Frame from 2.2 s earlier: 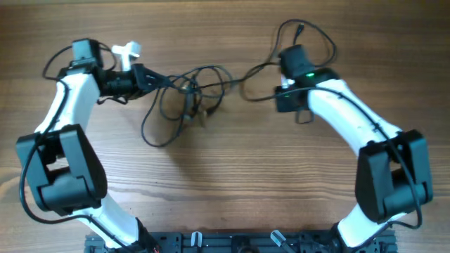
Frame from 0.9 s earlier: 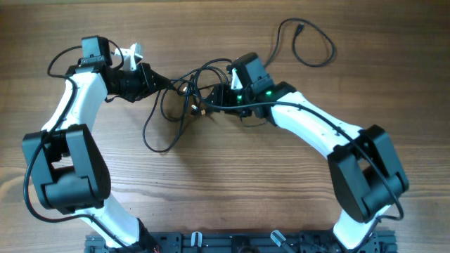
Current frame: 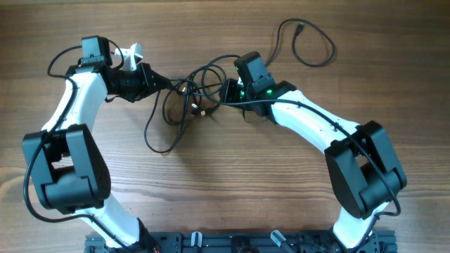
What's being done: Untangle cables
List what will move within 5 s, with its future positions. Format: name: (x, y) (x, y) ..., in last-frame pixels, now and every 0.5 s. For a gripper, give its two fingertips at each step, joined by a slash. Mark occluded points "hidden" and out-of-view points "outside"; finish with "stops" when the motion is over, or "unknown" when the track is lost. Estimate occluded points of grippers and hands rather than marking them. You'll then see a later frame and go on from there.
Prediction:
thick black cable: (240, 79) (240, 79) (240, 79) (242, 80) (243, 81) (247, 83) (251, 85) (252, 80) (251, 81) (251, 85) (251, 87)
thin black USB cable: (193, 98) (193, 98) (193, 98) (198, 101) (206, 104) (225, 106) (245, 100) (257, 85) (261, 85) (254, 99) (247, 99)
robot's right gripper: (219, 94)/(230, 97) (203, 101)/(213, 104) (209, 96)/(215, 99) (239, 106)/(240, 106) (255, 112)/(255, 112) (299, 129)/(299, 129) (332, 111)/(332, 111) (366, 63)/(367, 63) (380, 72)/(381, 72) (361, 94)/(362, 94) (315, 102)/(330, 109)

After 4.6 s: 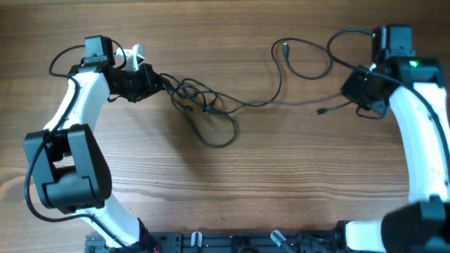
thin black USB cable: (252, 102) (245, 98) (239, 95) (239, 93) (237, 92) stops
robot's right gripper: (349, 95)/(353, 97) (306, 102)/(322, 109) (241, 96)/(262, 96) (193, 112)/(211, 103) (194, 93)/(194, 93) (191, 76)/(212, 74) (198, 105)/(209, 102) (191, 103)/(200, 98) (185, 106)/(195, 99) (182, 89)/(194, 83) (191, 89)/(198, 86)

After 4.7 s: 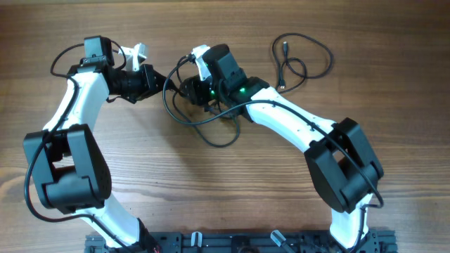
robot's left gripper: (171, 83)/(172, 83) (173, 82)/(174, 82) (172, 82)/(173, 82) (182, 83)/(183, 83) (183, 82)/(185, 82) (180, 85)/(199, 83) (175, 83)/(186, 80) (180, 80)/(180, 80) (187, 78)/(187, 78) (191, 78)/(191, 78) (192, 80)/(198, 79)
robot's right gripper: (182, 88)/(196, 82) (196, 88)/(196, 87) (185, 84)/(185, 84) (183, 80)/(183, 80) (179, 74)/(179, 74) (183, 67)/(183, 67) (188, 74)/(188, 74) (188, 75)/(188, 75) (186, 72)/(186, 72) stops

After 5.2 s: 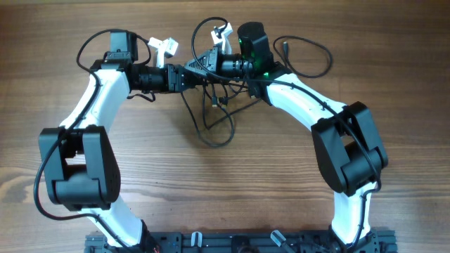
thick black cable: (250, 86) (250, 88) (250, 89) (250, 90) (247, 88) (246, 87) (245, 86) (241, 89) (239, 90) (235, 97) (229, 97)
thin black USB cable: (231, 86) (231, 90) (230, 93) (229, 93) (227, 91) (225, 90) (224, 90) (220, 93) (219, 96) (216, 104) (208, 108)
robot's left gripper: (193, 81)/(200, 80) (182, 81)/(192, 78) (180, 79)/(185, 75) (182, 83)/(185, 77) (183, 82)/(184, 73) (183, 76)/(183, 72) (183, 73)/(183, 73) (184, 79)/(185, 79) (187, 88)/(187, 88) (188, 103)/(188, 103) (186, 105)/(186, 105)
robot's right gripper: (185, 68)/(186, 69) (185, 70)/(185, 70) (187, 86)/(187, 86) (187, 81)/(187, 81) (182, 76)/(182, 76) (180, 79)/(180, 79) (182, 79)/(183, 78) (197, 83)/(200, 83) (196, 85)/(199, 88) (189, 93)/(192, 96) (182, 100)/(188, 105)

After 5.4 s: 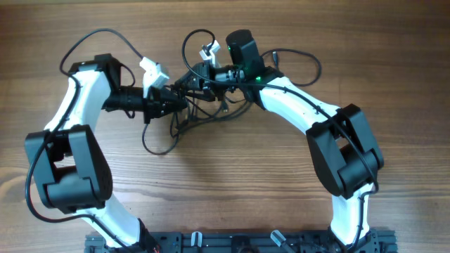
thick black cable: (228, 97) (228, 98) (229, 100) (227, 98) (224, 97) (222, 97) (224, 96) (224, 96) (224, 96) (226, 95) (216, 91)
robot's left gripper: (187, 103)/(187, 103) (193, 107)/(193, 107) (193, 107)/(193, 107) (185, 100)/(185, 100) (174, 84)/(174, 84) (176, 77)/(176, 78) (199, 81)/(199, 81) (200, 80)/(200, 80) (199, 83)/(200, 83) (180, 84)/(201, 82) (176, 85)/(196, 82)
robot's right gripper: (175, 87)/(181, 93) (175, 87)/(181, 94) (180, 93)/(181, 93) (201, 94)/(211, 99) (209, 101)/(219, 104) (202, 98)/(211, 98) (190, 102)/(197, 99) (190, 98)/(191, 98) (200, 100)/(200, 100) (222, 102)/(222, 102) (227, 66)/(228, 66)

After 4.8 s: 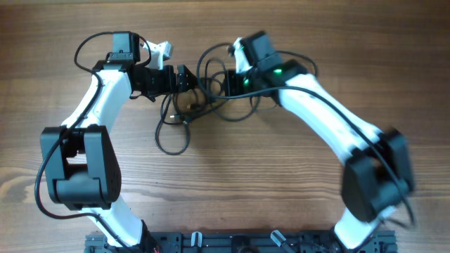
thick black cable: (226, 94) (208, 86) (217, 79) stops
thin black USB cable: (210, 100) (207, 98) (218, 98) stops
robot's left gripper: (176, 85)/(198, 82) (176, 85)/(196, 82) (176, 85)/(196, 82) (179, 87)/(199, 77) (190, 76)/(194, 54) (169, 92)/(186, 68) (170, 79)/(192, 56) (200, 86)/(216, 71) (204, 80)/(218, 65) (216, 83)/(228, 70) (216, 79)/(224, 70)
robot's right gripper: (223, 85)/(223, 85) (233, 59)/(234, 58) (267, 50)/(267, 50) (264, 54)/(265, 53) (264, 56)/(265, 55) (264, 57)/(265, 57) (264, 60)/(265, 60) (265, 62)/(265, 62) stops

